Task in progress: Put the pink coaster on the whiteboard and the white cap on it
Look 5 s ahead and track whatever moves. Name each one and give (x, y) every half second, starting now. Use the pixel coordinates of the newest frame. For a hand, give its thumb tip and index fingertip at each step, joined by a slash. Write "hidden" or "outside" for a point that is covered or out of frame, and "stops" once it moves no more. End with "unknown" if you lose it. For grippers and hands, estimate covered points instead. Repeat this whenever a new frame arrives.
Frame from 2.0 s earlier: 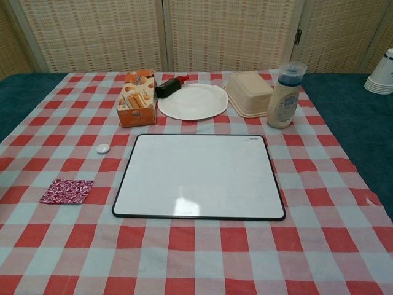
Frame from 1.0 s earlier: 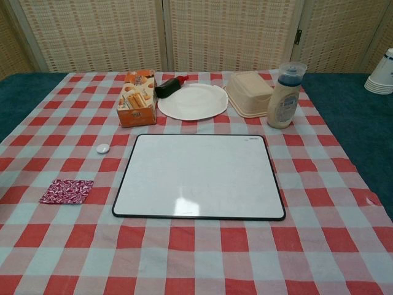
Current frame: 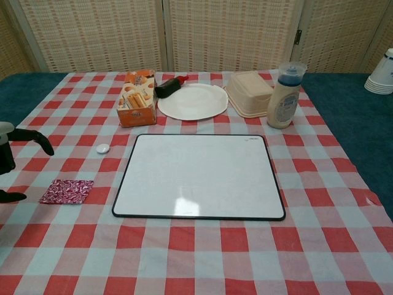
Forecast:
pink patterned coaster: (67, 192) (67, 192) (67, 192) (67, 192) (67, 192) (67, 192) (69, 188) (82, 174) (127, 156) (174, 146) (185, 173)
robot hand: (25, 197)/(52, 154) (41, 201)/(59, 164) (50, 205)/(65, 172) (58, 209)/(74, 177) (56, 209)/(73, 180) (58, 206)/(75, 179) (61, 201)/(75, 176) (73, 187)/(86, 162) (119, 168)/(129, 146) (166, 158)/(173, 135) (179, 186)/(185, 162)

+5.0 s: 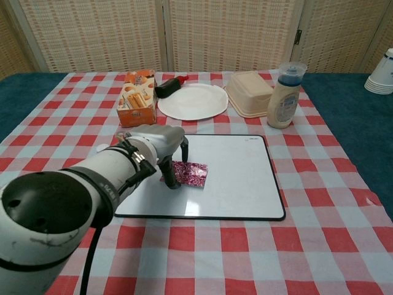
pink patterned coaster: (185, 173) (190, 163) (186, 169) stops
small white round cap: (103, 149) hidden hidden (103, 149) (103, 149) (103, 149) (103, 148) (105, 144) (143, 141) (186, 157) (188, 163)
robot hand: (179, 186)/(185, 162) (184, 175)/(190, 152) (182, 171)/(192, 133) (122, 141)/(128, 125) (106, 151)/(111, 139) (102, 152)/(107, 141) (101, 153)/(105, 142) (103, 150)/(106, 139) (141, 147)/(145, 135) (183, 164)/(187, 151) (185, 170)/(189, 157)

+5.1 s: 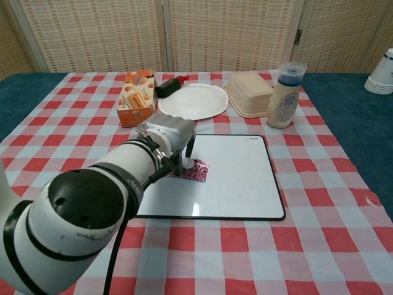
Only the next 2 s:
robot hand: (183, 171)/(188, 157) (178, 168)/(182, 153) (170, 130)/(178, 103) (52, 130)/(75, 47) outside

